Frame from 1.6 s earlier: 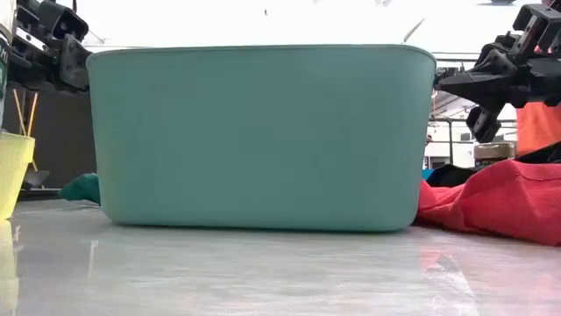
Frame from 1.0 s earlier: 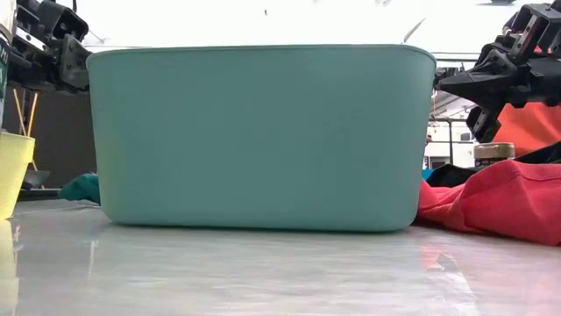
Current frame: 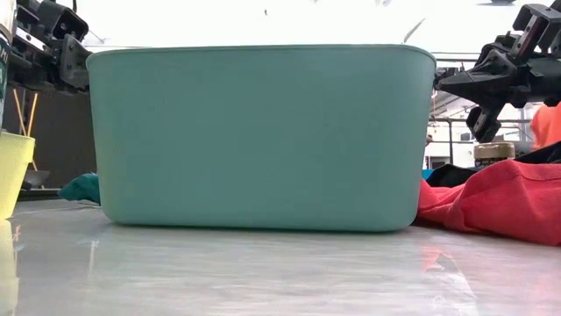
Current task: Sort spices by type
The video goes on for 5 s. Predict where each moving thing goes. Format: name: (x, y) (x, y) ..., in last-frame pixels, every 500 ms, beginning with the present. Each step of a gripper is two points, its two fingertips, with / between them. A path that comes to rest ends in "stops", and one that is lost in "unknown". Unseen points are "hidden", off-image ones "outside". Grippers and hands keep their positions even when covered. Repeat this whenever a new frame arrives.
robot's left gripper: (134, 58)/(134, 58) (134, 58)/(134, 58) (134, 58)/(134, 58) (134, 58)/(134, 58) (134, 58)/(134, 58) (134, 58)/(134, 58) (136, 8)/(136, 8) outside outside outside outside

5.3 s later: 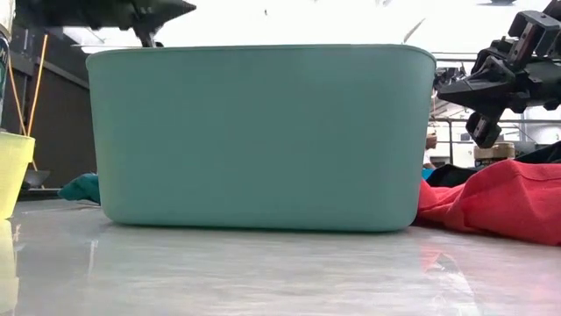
robot's left gripper: (202, 5)/(202, 5) (207, 86)/(211, 78) (181, 95)/(200, 76) (121, 117)/(142, 117) (121, 116)/(140, 119) (129, 113)/(129, 113) (124, 120)/(124, 120) (124, 131)/(124, 131) (106, 131)/(106, 131) (120, 127)/(121, 127) (97, 151)/(113, 150)

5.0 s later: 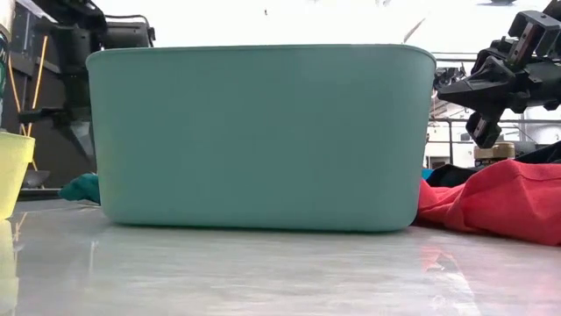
dark spice jar with gold lid: hidden hidden hidden hidden hidden hidden hidden hidden hidden (261, 11) (256, 25)
robot's left gripper: (97, 151)/(113, 150) (118, 148)/(134, 146) (110, 149)/(130, 147) (103, 157)/(134, 157) (105, 174)/(136, 178) (116, 178)/(134, 180) (140, 118)/(154, 114) (199, 55)/(208, 44) (250, 16)/outside (260, 13)/outside (242, 46)/(243, 37)
robot's right gripper: (437, 97)/(437, 97) (437, 97)/(437, 97) (437, 97)/(437, 97) (437, 97)/(437, 97) (437, 97)/(437, 97) (437, 97)/(437, 97) (437, 97)/(437, 97) (437, 97)/(437, 97) (425, 84)/(425, 84) (388, 25)/(388, 25) (317, 16)/(325, 32)

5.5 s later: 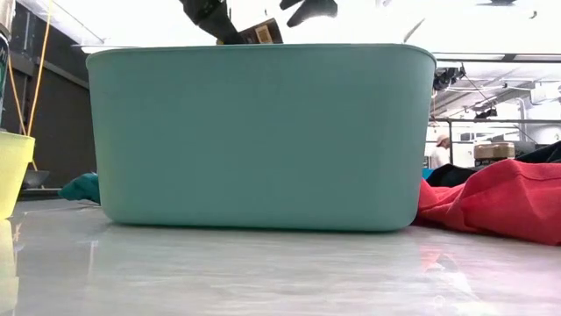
dark spice jar with gold lid: (250, 40) (233, 50) (227, 53) (229, 51) (232, 35) (237, 13) (240, 11) (251, 14) (288, 27) (270, 10) hidden
robot's left gripper: (245, 39)/(244, 39) (224, 47)/(223, 49) (222, 48)/(219, 50) (224, 45)/(222, 48) (231, 33)/(230, 33) (234, 13)/(234, 10) (237, 12)/(236, 9) (239, 9)/(239, 6) (215, 7)/(217, 2) (217, 6)/outside outside
robot's right gripper: (280, 12)/(287, 28) (275, 15)/(281, 27) (274, 18)/(282, 28) (268, 11)/(281, 23) (264, 6)/(280, 28) outside/(256, 9) outside/(250, 13) outside/(251, 9) (292, 17)/(298, 28) (268, 6)/(274, 21) outside

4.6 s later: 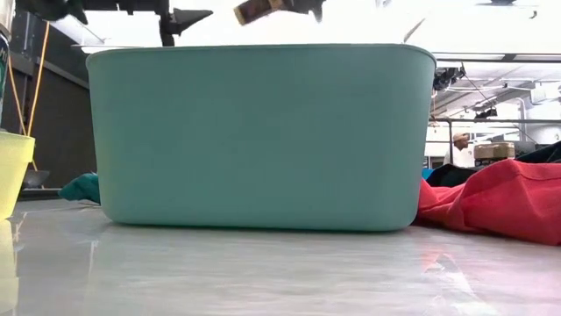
dark spice jar with gold lid: (263, 5) hidden hidden hidden hidden hidden hidden hidden hidden hidden (3, 112)
robot's left gripper: outside outside outside outside outside outside outside (1, 20)/outside outside (16, 95)/outside (16, 50)/outside

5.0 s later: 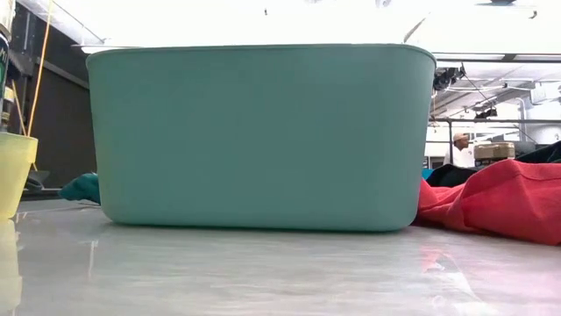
robot's left gripper: (16, 50)/outside (119, 8)/outside (209, 20)/outside (194, 72)/(212, 58) (138, 98)/(156, 102) (122, 100)/(142, 108) (107, 112)/(134, 123) (106, 118)/(136, 126) (103, 145)/(135, 150) (112, 146)/(134, 149) (186, 82)/(201, 77)
robot's right gripper: outside outside outside (327, 31)/(342, 56) (319, 47)/(337, 72) (316, 45)/(335, 71) (317, 45)/(335, 70) (317, 45)/(335, 71) (316, 45)/(335, 71) (316, 40)/(334, 68) (327, 1)/(345, 35)

